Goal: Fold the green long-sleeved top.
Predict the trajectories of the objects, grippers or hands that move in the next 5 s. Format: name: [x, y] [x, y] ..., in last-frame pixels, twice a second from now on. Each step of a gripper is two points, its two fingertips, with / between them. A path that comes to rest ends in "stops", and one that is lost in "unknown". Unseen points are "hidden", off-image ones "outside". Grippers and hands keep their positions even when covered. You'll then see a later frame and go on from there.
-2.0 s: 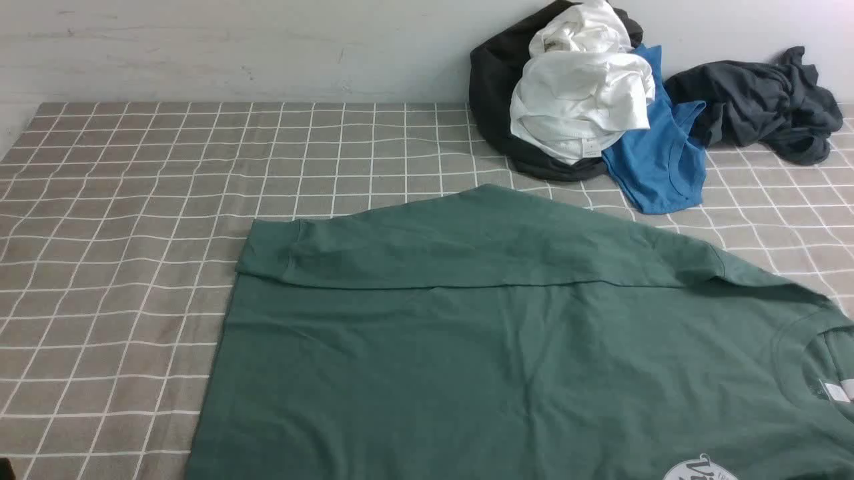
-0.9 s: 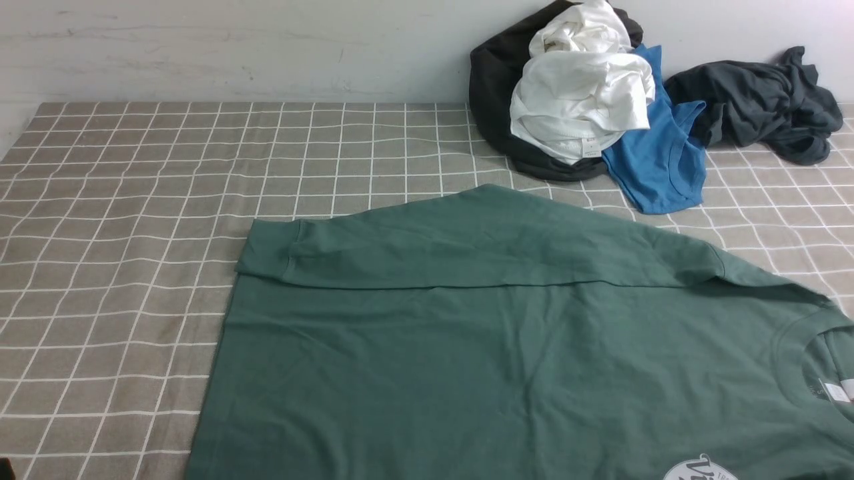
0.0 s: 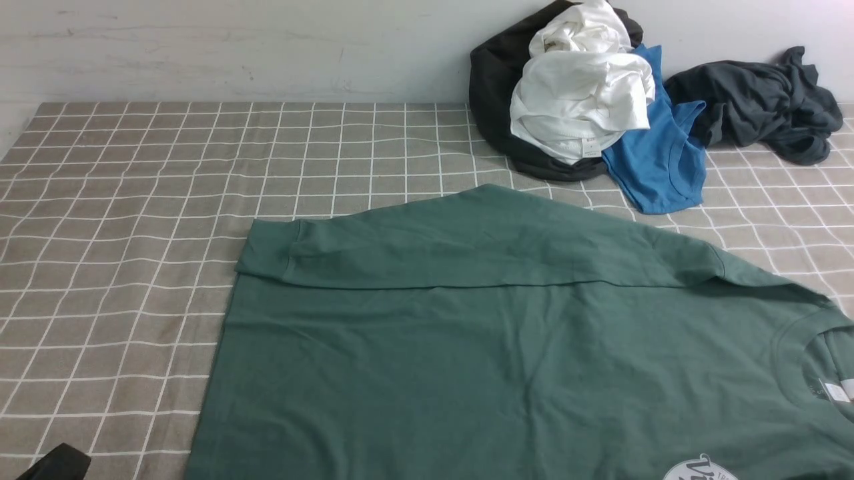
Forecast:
robot's left gripper: [70, 464]/[70, 464] [61, 435]/[61, 435] [59, 404]/[60, 404] outside outside outside [279, 341]/[280, 344] [274, 296]/[292, 315] [220, 246]/[265, 261] [250, 266]/[267, 270] [256, 265]/[263, 266]
robot's right gripper: outside outside outside outside outside outside outside [728, 397]/[728, 397] [671, 359]/[671, 359] stops

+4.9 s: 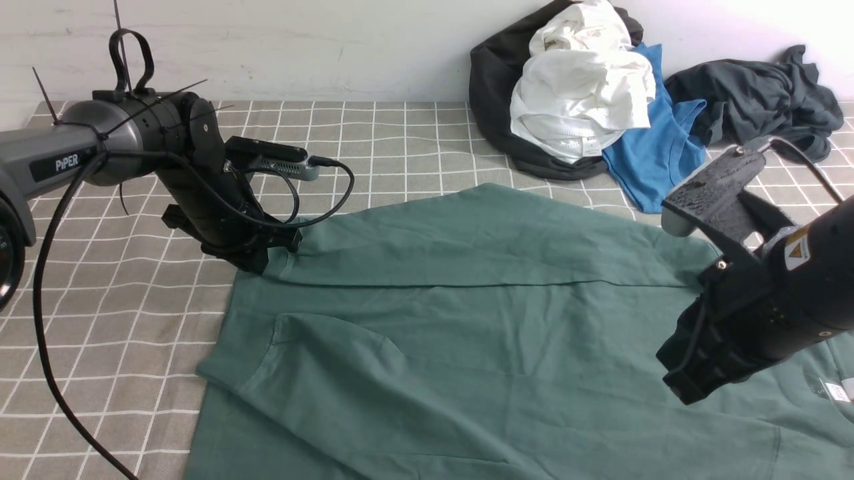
green long-sleeved top: [515, 357] [515, 359] [508, 369] stops
robot's left gripper: [256, 266]/[263, 268] [246, 260]/[249, 260] [172, 432]/[176, 433] [155, 470]/outside outside outside outside outside outside outside outside
robot's right gripper: [671, 359]/[671, 359] [672, 361]/[672, 361] [674, 393]/[674, 393] outside outside outside outside outside stops

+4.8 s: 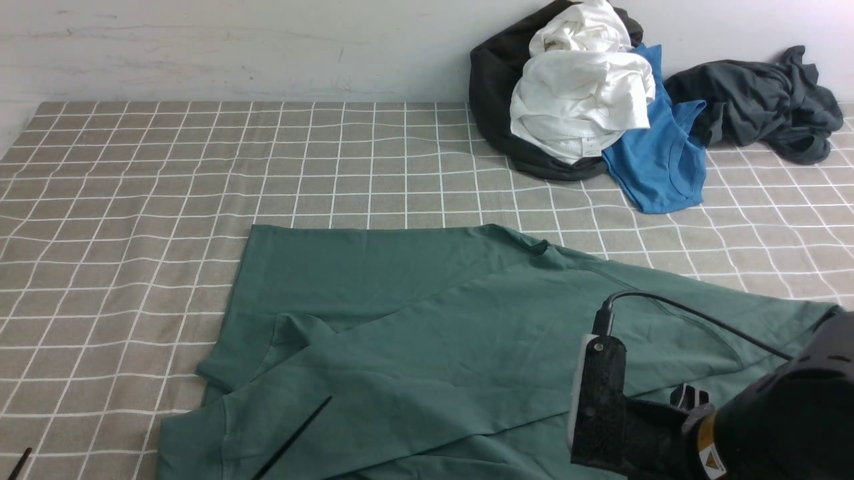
green long-sleeved top: [504, 372] [504, 372] [504, 372] [504, 372] [480, 358] [470, 339] [465, 319] [464, 313] [464, 315] [464, 315] [478, 306]
robot's left gripper: outside outside outside outside [259, 354]/[259, 355] [251, 215]/[252, 216] [271, 205]/[273, 208] [258, 177]/[287, 195] [387, 222]/[389, 222] [390, 222]/[390, 222] [374, 210]/[374, 210]
robot's right gripper: outside outside outside outside [618, 337]/[618, 332] [572, 211]/[573, 207] [526, 216]/[533, 203] [647, 167]/[686, 143] [780, 308]/[829, 303] [808, 318]/outside [813, 320]/[825, 319]

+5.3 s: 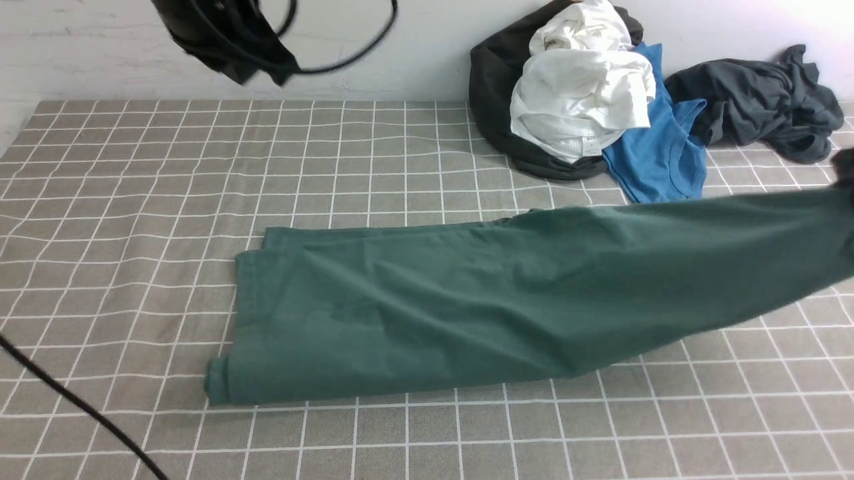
green long-sleeved top: [499, 293] [476, 275] [421, 310] stops
robot's left gripper: [249, 73]/[249, 73] outside outside outside outside outside outside outside stops
robot's right gripper: outside [499, 111]/[506, 108] [306, 256]/[323, 253] [369, 279]/[405, 261] [348, 342]/[375, 317] [412, 265]/[439, 238] [648, 292]/[657, 279] [821, 324]/[822, 323] [831, 336]/[832, 335] outside outside

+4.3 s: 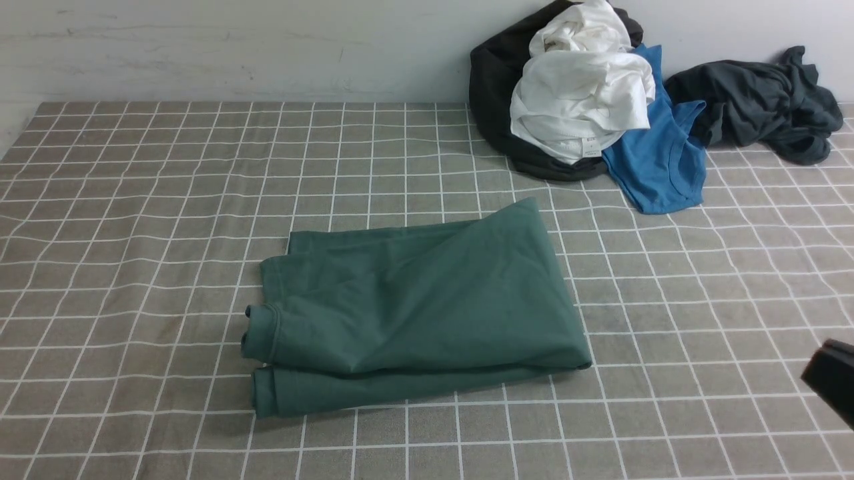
robot's right gripper: [829, 350]/[830, 350] outside outside stops

